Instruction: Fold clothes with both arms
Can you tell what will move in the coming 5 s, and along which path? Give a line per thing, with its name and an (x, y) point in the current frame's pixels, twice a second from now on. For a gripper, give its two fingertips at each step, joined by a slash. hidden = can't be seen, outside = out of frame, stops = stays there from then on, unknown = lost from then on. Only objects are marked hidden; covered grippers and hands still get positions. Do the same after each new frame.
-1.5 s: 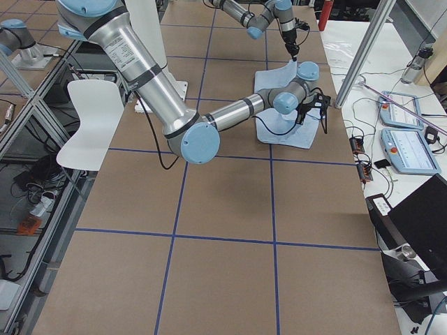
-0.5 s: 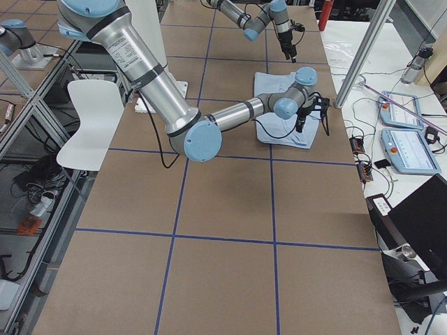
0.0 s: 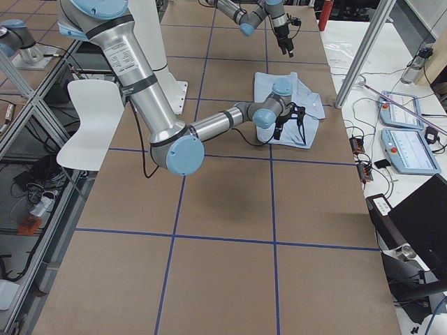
light blue shirt: (287, 110) (287, 110) (287, 110) (285, 112) (278, 118) (257, 122) (227, 126) stops
robot's left gripper: (284, 54)/(291, 57) (283, 53)/(289, 56) (283, 53)/(289, 55) (283, 53)/(289, 55) (281, 51)/(287, 54) (280, 50)/(286, 53) (280, 51)/(285, 54) (273, 57)/(278, 60) (253, 71)/(258, 74) (245, 81)/(250, 85) (243, 84)/(248, 90)
robot's right gripper: (278, 126)/(274, 141) (269, 134)/(266, 147) (265, 136)/(263, 143) (264, 137)/(264, 138) (251, 138)/(251, 138) (213, 131)/(213, 131) (175, 120)/(175, 120) (181, 111)/(181, 121) (217, 101)/(214, 118) (227, 97)/(224, 115) (228, 97)/(226, 115)

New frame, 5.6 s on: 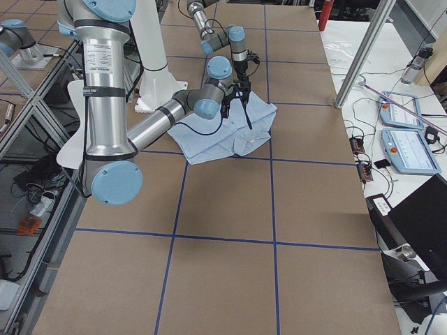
light blue shirt: (226, 126) (226, 126) (233, 122) (243, 116) (250, 112) (254, 109) stops
robot's left gripper: (243, 88)/(246, 91) (244, 90)/(244, 90) (253, 84)/(253, 84) (270, 78)/(270, 78) (289, 80)/(289, 80) (297, 86)/(297, 86) (298, 86)/(298, 86) (299, 82)/(302, 84) (297, 71)/(301, 74) (283, 58)/(286, 60) (278, 51)/(281, 53)
robot's right gripper: (231, 98)/(228, 116) (232, 100)/(229, 118) (233, 99)/(230, 117) (234, 97)/(232, 115) (236, 95)/(233, 113) (236, 93)/(234, 111) (236, 92)/(234, 111) (237, 91)/(234, 110) (239, 94)/(237, 111) (236, 94)/(237, 107) (222, 99)/(225, 109)

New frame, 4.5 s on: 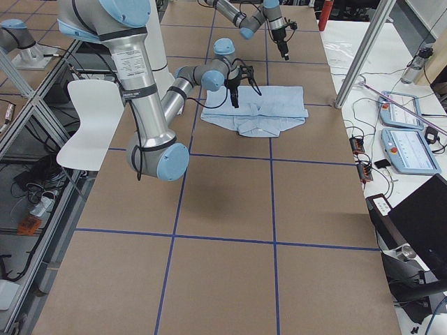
robot's left gripper: (283, 57)/(286, 60) (278, 51)/(281, 53) (277, 51)/(280, 53) (277, 51)/(280, 54) (277, 51)/(280, 54) stops
robot's right gripper: (236, 94)/(237, 107) (221, 99)/(225, 109) (212, 102)/(216, 110) (212, 105)/(216, 113) (212, 106)/(216, 114) (211, 106)/(215, 114) (210, 107)/(214, 115) (212, 110)/(216, 118) (217, 113)/(222, 121) (219, 125)/(224, 133) (223, 116)/(228, 125)

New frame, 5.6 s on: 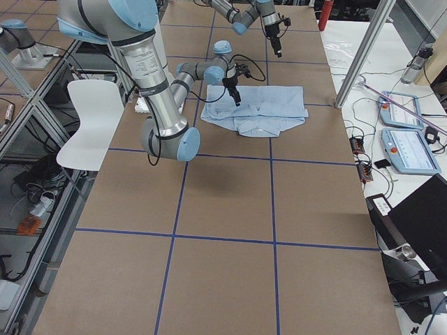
robot's right gripper: (232, 96)/(238, 106) (233, 101)/(237, 107) (233, 104)/(236, 108) (234, 105)/(237, 109) (236, 104)/(239, 108) (238, 103)/(241, 107) (235, 105)/(238, 109) (236, 105)/(236, 105) (237, 108)/(237, 108) (235, 129)/(235, 129) (236, 126)/(239, 130)

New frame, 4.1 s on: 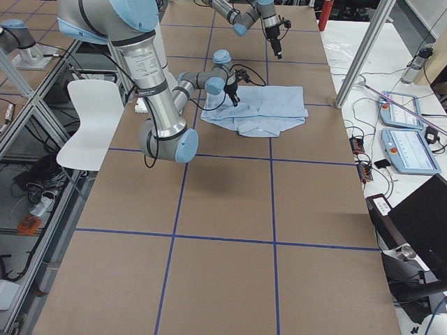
robot's left gripper: (277, 57)/(280, 60) (277, 57)/(280, 60) (277, 58)/(279, 61) (277, 58)/(279, 61) (262, 65)/(266, 66) (232, 78)/(238, 81) (217, 87)/(221, 92) (214, 89)/(218, 95) (212, 91)/(216, 96) (213, 93)/(215, 95) (216, 89)/(216, 89)
robot's right gripper: (238, 111)/(238, 111) (235, 131)/(235, 131) (237, 122)/(240, 127) (251, 107)/(257, 117) (250, 100)/(255, 112) (242, 96)/(245, 110) (241, 97)/(243, 111) stops

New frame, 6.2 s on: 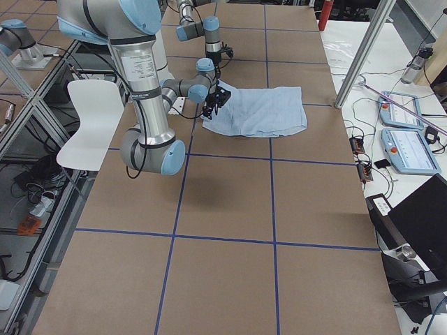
robot's right gripper: (219, 108)/(211, 118) (219, 112)/(209, 122) (217, 114)/(207, 123) (215, 115)/(205, 123) (213, 115)/(203, 124) (212, 116)/(203, 124) (212, 117)/(203, 124) (211, 117)/(203, 124) (211, 116)/(205, 122) (208, 119)/(207, 120) (213, 114)/(205, 120)

